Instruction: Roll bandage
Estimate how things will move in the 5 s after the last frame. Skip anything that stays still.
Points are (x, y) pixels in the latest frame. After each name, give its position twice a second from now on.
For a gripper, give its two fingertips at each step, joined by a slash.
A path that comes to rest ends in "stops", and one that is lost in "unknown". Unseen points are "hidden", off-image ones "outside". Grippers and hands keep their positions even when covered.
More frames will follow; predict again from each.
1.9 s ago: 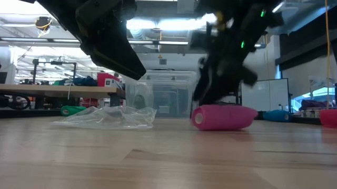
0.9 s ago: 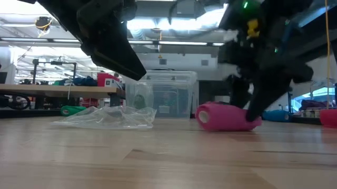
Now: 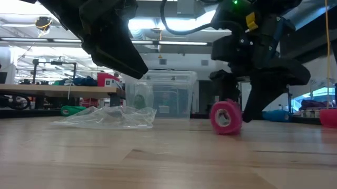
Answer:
pink bandage roll: (226, 118) (218, 117) (206, 117) (206, 117) (206, 118) (215, 118) (230, 118) (244, 118) stops
clear plastic zipper bag: (108, 118) (108, 118) (108, 118) (108, 118) (108, 118) (108, 118) (108, 118) (108, 118) (110, 117) (109, 113) (125, 83)
robot's left gripper: (142, 75)/(146, 71) (142, 75)/(146, 71) (142, 75)/(146, 71) (142, 75)/(146, 71) (142, 75)/(146, 71) (142, 75)/(146, 71) (146, 69)/(150, 64) (128, 114)/(126, 119) (125, 125)/(124, 131) (124, 129)/(124, 129) (141, 37)/(141, 37)
robot's right gripper: (245, 120)/(221, 116) (242, 122)/(213, 112) (234, 134)/(205, 121) (231, 128)/(205, 118) (230, 129)/(213, 124) (233, 130)/(219, 125) (279, 113)/(257, 111) (233, 55)/(213, 68) (188, 64)/(180, 74) (181, 82)/(174, 89) (199, 24)/(184, 39)

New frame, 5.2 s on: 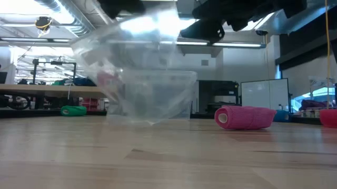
clear plastic zipper bag: (137, 64) (143, 67) (135, 67) (130, 67) (134, 71) (134, 71) (133, 69) (132, 68) (132, 68) (135, 70) (152, 68)
robot's left gripper: (143, 13)/(143, 13) (146, 7)/(146, 7) (146, 7)/(146, 7) (159, 1)/outside (173, 24)/(176, 15) (173, 22)/(175, 16) (170, 11)/(171, 5) (168, 18)/(169, 13) (169, 16)/(169, 14) (160, 19)/(161, 17) (138, 34)/(138, 32)
robot's right gripper: (196, 14)/(183, 34) outside/(175, 13) (167, 11)/(165, 19) (165, 20)/(165, 20) (166, 25)/(166, 25) (165, 24)/(165, 24) (165, 23)/(165, 23) (165, 21)/(165, 22) (164, 20)/(164, 20) (165, 20)/(165, 20) (166, 10)/(166, 10)

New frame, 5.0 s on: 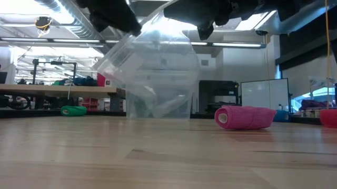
clear plastic zipper bag: (152, 68) (155, 65) (151, 77) (147, 83) (146, 79) (144, 76) (141, 76) stops
robot's left gripper: (138, 34)/(138, 32) (103, 56)/(103, 56) (102, 55)/(101, 48) (134, 39)/(135, 29) (139, 51)/(139, 46) (140, 37)/(139, 31) (133, 59)/(132, 57) (133, 40)/(132, 34) (132, 48)/(131, 44) (136, 45)/(134, 38) (135, 45)/(133, 40)
robot's right gripper: (166, 10)/(166, 10) (170, 5)/(170, 5) (175, 22)/(175, 22) (173, 47)/(173, 47) (172, 44)/(172, 44) (171, 41)/(171, 41) (171, 41)/(171, 41) (171, 41)/(171, 41) (171, 40)/(171, 40) stops

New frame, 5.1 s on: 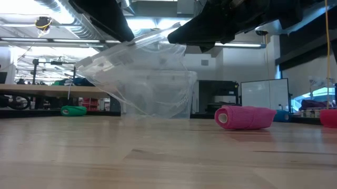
clear plastic zipper bag: (140, 75) (140, 75) (140, 72) (141, 69) (142, 69) (144, 73) (146, 75) (144, 66) (143, 64) (141, 67) (144, 69)
robot's left gripper: (135, 45)/(133, 40) (134, 42)/(132, 36) (136, 46)/(135, 43) (142, 65)/(141, 65) (137, 61)/(137, 61) (146, 63)/(146, 63) (148, 62)/(148, 62) (149, 43)/(149, 43) (161, 40)/(161, 40) (154, 40)/(154, 40) (148, 47)/(148, 47)
robot's right gripper: (170, 39)/(170, 39) (171, 38)/(171, 38) (170, 37)/(170, 37) (169, 23)/(169, 23) (190, 29)/(188, 30) (166, 10)/(164, 4) (150, 55)/(147, 45) (164, 83)/(160, 75) (144, 70)/(142, 67) (147, 68)/(146, 65) (154, 38)/(153, 40)

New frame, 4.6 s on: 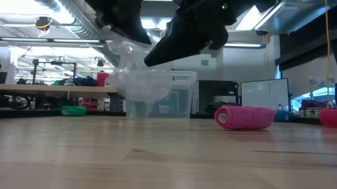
clear plastic zipper bag: (141, 67) (145, 69) (146, 69) (146, 69) (146, 69) (146, 69) (153, 61) (159, 53) (165, 46) (168, 39) (171, 33)
robot's left gripper: (150, 44)/(150, 44) (148, 47)/(148, 47) (148, 47)/(148, 47) (148, 47)/(148, 47) (148, 47)/(148, 47) (148, 47)/(148, 47) (148, 47)/(148, 47) (149, 47)/(149, 47) (165, 22)/(165, 22) (173, 6)/(173, 6) (176, 6)/(176, 6)
robot's right gripper: (149, 63)/(148, 61) (163, 23)/(160, 29) (255, 39)/(239, 47) (270, 109)/(255, 105) (244, 87)/(231, 89) (236, 119)/(219, 113) (241, 133)/(226, 127) (225, 28)/(216, 33) outside outside outside

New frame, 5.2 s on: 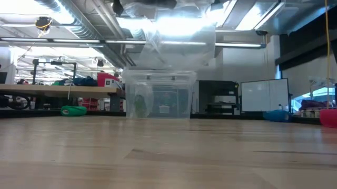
pink bandage roll: hidden hidden (185, 6) (188, 22) (190, 37) (191, 40) (194, 53) (197, 66) (196, 66) (196, 65) (201, 65)
clear plastic zipper bag: (172, 30) (173, 27) (168, 12) (170, 33) (176, 49) (173, 60) (177, 76) (182, 91) (181, 92) (189, 91) (192, 88)
robot's left gripper: (175, 8)/(175, 8) (176, 9)/(177, 9) outside (176, 1)/(176, 0) (172, 18)/(172, 17) (173, 17)/(173, 17) (168, 28)/(171, 19) (146, 55)/(147, 51) (156, 73)/(159, 72) (159, 80)/(159, 80) (168, 54)/(169, 53)
robot's right gripper: outside outside outside (170, 25)/(169, 20) (175, 41)/(176, 37) (175, 41)/(173, 42) (182, 64)/(178, 65) (178, 66)/(175, 66) (177, 65)/(174, 66) (177, 65)/(174, 65) (184, 73)/(181, 72)

